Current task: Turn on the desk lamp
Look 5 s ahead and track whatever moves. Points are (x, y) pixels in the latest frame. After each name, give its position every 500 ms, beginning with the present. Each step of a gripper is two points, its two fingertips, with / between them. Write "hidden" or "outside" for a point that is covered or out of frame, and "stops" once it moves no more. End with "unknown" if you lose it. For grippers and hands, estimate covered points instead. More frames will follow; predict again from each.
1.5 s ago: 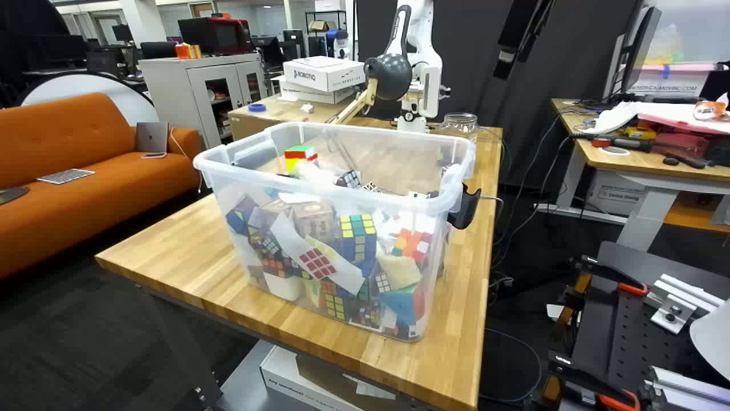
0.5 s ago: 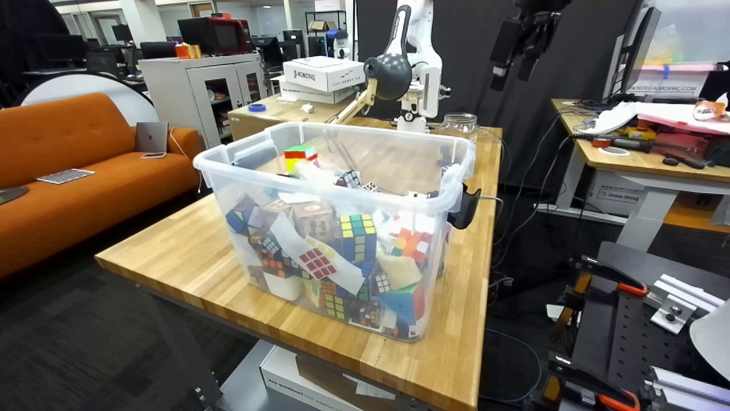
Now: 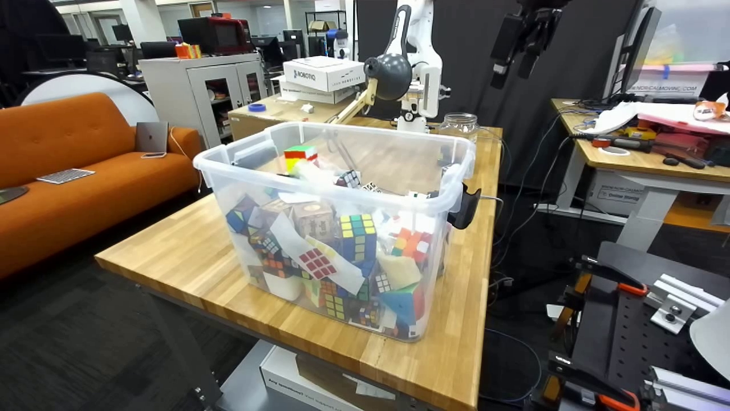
gripper: (520, 76)/(498, 86) (509, 71)/(492, 87) (489, 81)/(474, 97) (491, 80)/(475, 96) (487, 78)/(471, 94) (472, 87)/(457, 102) (453, 97)/(438, 113) (453, 97)/(437, 112) (458, 109)/(443, 124) (449, 129)/(436, 143) (448, 132)/(434, 146)

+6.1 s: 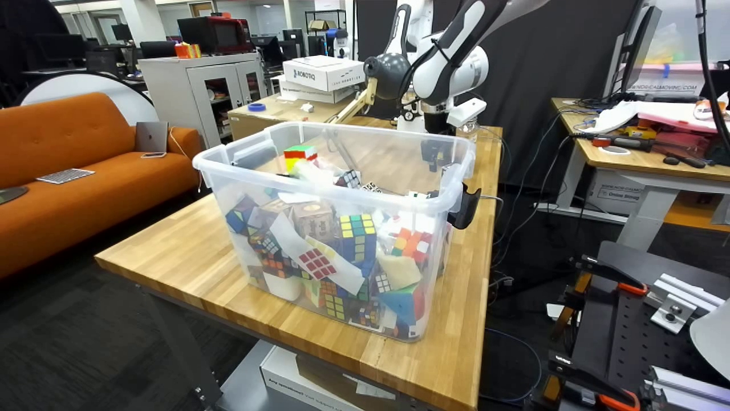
gripper: (446, 160)/(434, 171) (438, 173)/(433, 176) (435, 175)/(435, 175) (435, 175)/(434, 175) (431, 174)/(431, 174) (436, 182)/(435, 182) (434, 185)/(434, 185) (434, 184)/(433, 184) (435, 187)/(435, 187) stops

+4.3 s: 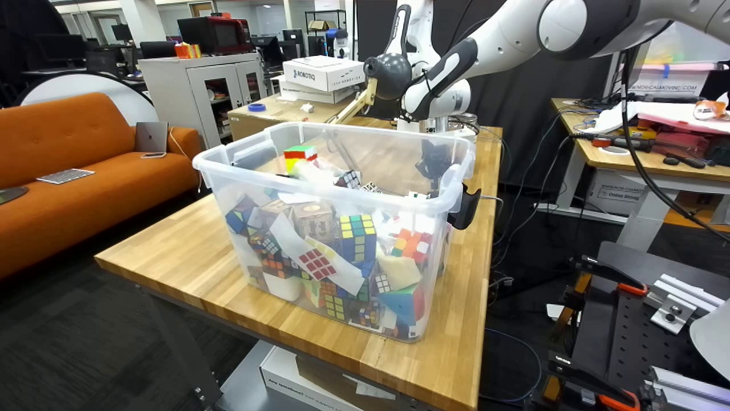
gripper: (435, 189)/(435, 189) (435, 190)/(435, 190) (435, 191)/(435, 191) (431, 192)/(431, 192) (432, 192)/(431, 192) (433, 189)/(433, 190) (435, 187)/(435, 187) (438, 192)/(437, 192) (435, 188)/(435, 188) (439, 170)/(439, 170) (448, 164)/(448, 164)

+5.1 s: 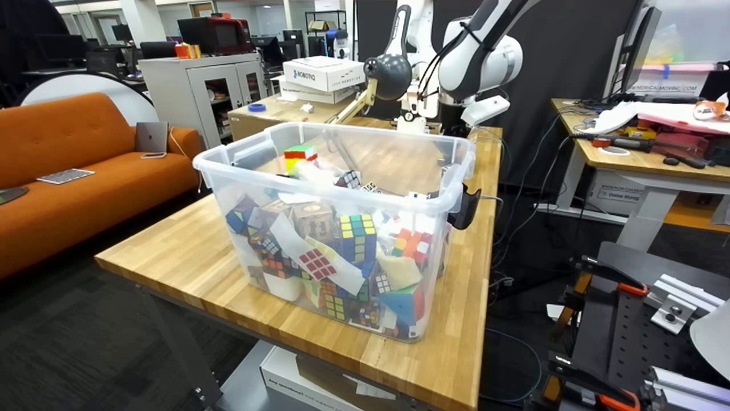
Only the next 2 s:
gripper: (448, 162)/(448, 162) (476, 151)/(476, 151) (503, 152)/(495, 156) stops

